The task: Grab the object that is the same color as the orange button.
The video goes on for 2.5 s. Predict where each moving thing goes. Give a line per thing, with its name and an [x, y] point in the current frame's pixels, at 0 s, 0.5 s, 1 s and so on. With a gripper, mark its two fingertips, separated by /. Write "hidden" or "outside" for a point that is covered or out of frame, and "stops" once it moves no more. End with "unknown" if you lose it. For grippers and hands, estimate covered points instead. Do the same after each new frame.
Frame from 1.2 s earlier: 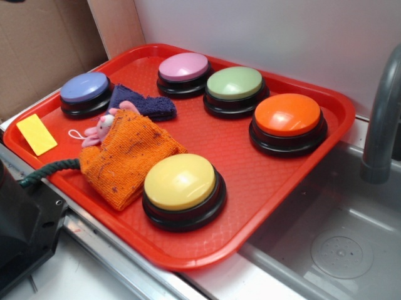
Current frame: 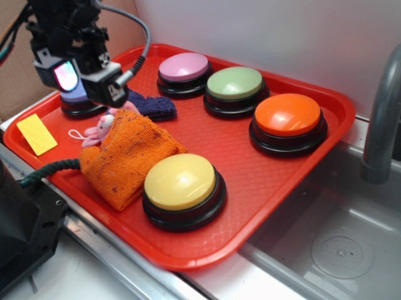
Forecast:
orange cloth: [128, 157] [128, 158] [127, 159] [127, 147] [127, 127] [132, 64]
robot's right gripper: [72, 93]/[112, 103] [101, 135]/[141, 145] [112, 152]/[148, 158] [120, 152]/[139, 156] [123, 112]/[135, 114] [131, 34]/[142, 36]

